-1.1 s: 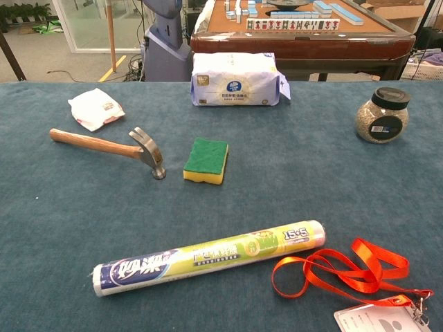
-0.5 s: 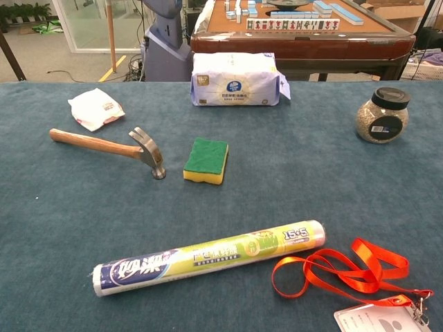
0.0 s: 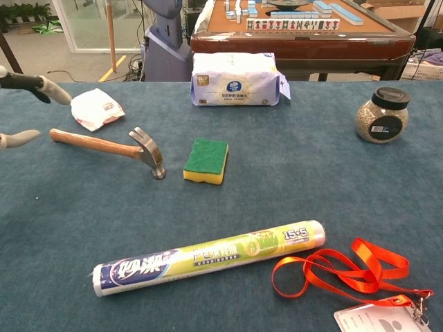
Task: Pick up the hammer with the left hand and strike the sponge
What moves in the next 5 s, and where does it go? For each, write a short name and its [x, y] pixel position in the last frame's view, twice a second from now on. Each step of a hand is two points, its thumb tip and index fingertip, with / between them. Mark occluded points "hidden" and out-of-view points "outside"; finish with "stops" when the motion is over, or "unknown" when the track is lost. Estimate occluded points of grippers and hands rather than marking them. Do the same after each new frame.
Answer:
claw hammer with wooden handle: [115, 148] [115, 148] [115, 148] [115, 148] [115, 148] [115, 148] [115, 147] [114, 146] [108, 143] [103, 116] [97, 92]
left five-fingered robot hand: [39, 133]/[70, 102] [93, 131]/[125, 102] [106, 147]/[132, 129] [107, 149]/[126, 139] [111, 153]/[129, 145] [112, 152]/[127, 145] [111, 149]/[124, 144] [111, 148]/[121, 142] [109, 147]/[117, 138] [105, 123]/[114, 116] [99, 98]/[108, 87]

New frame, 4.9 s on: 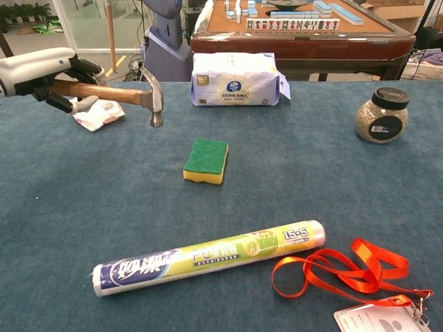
claw hammer with wooden handle: [96, 92] [102, 93] [110, 97] [125, 104] [144, 108] [146, 119] [140, 102] [139, 125] [124, 118] [102, 101] [93, 122]
left five-fingered robot hand: [97, 98]/[106, 87] [105, 98]/[116, 86] [121, 105]/[131, 93] [137, 113]/[146, 102] [155, 116]/[164, 106] [158, 129]/[165, 118] [151, 112]/[158, 100] [152, 134]/[159, 124] [137, 128]/[143, 117] [114, 111]/[119, 99] [101, 127]/[108, 113]

